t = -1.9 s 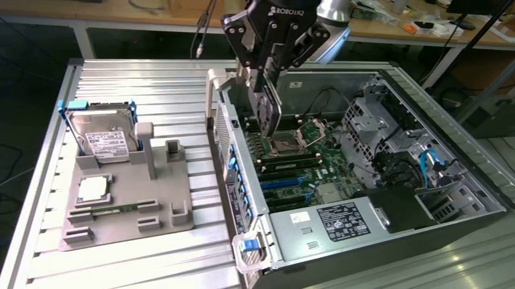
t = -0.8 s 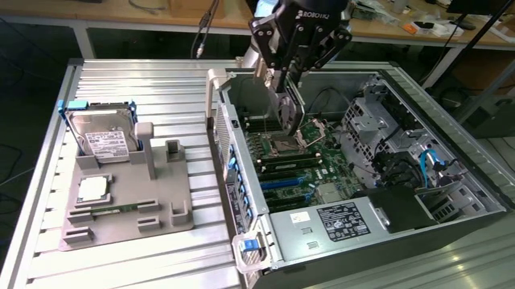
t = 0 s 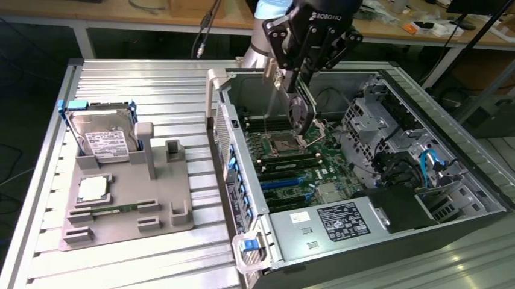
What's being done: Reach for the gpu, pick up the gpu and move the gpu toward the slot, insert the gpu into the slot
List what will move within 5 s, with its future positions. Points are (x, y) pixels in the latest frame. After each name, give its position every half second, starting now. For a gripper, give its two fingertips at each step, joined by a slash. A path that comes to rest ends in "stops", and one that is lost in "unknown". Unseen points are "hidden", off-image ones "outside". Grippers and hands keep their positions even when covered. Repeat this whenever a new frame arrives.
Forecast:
graphics card: (297, 100) (304, 99) (311, 99) (325, 99) (333, 99) (336, 99) (337, 99) (336, 99) (335, 99) stops
black two-finger gripper: (291, 92)/(303, 89) (298, 92)/(310, 89) (306, 92)/(318, 89) (322, 93)/(333, 89) (330, 94)/(340, 90) (333, 95)/(343, 91) stops

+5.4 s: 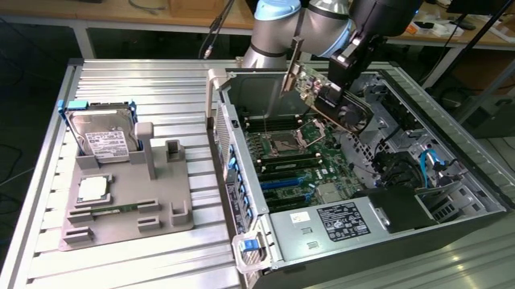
graphics card: (330, 98) (329, 98) (327, 98) (326, 98) (325, 99) (324, 99) (322, 101) (321, 103) (319, 106) (317, 109) (315, 113)
black two-finger gripper: (333, 96)/(340, 92) (333, 97)/(339, 92) (333, 97)/(338, 92) (334, 98)/(338, 92) (334, 98)/(338, 92) (335, 99)/(337, 93) (336, 101)/(337, 95) (336, 103)/(336, 96) (336, 105)/(335, 99) (336, 107)/(334, 101) (336, 110)/(333, 104)

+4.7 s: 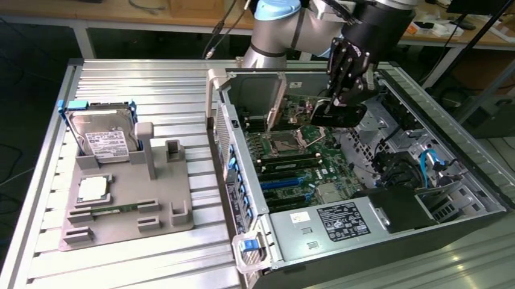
graphics card: (316, 111) (315, 115) (313, 118) (312, 122) (308, 128) (303, 137) (297, 146) (293, 152) (293, 154) stops
black two-finger gripper: (336, 108)/(334, 102) (335, 111)/(332, 105) (334, 115)/(331, 108) (332, 118)/(329, 111) (329, 124)/(326, 118) (321, 136)/(319, 129) (314, 147)/(312, 141) (310, 155)/(307, 148) (309, 156)/(307, 150) stops

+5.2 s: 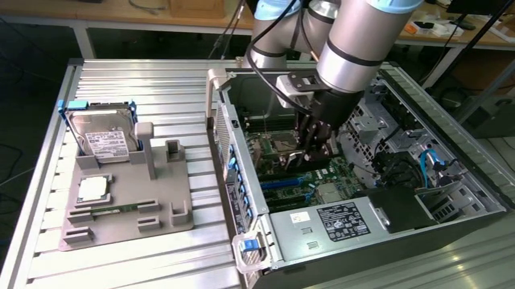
graphics card: (291, 158) (289, 160) (288, 161) (286, 163) (285, 165) (284, 166) stops
black two-finger gripper: (307, 160)/(305, 153) (305, 161)/(303, 155) (303, 163)/(301, 156) (301, 164)/(299, 158) (300, 166)/(298, 160) (299, 167)/(297, 161) stops

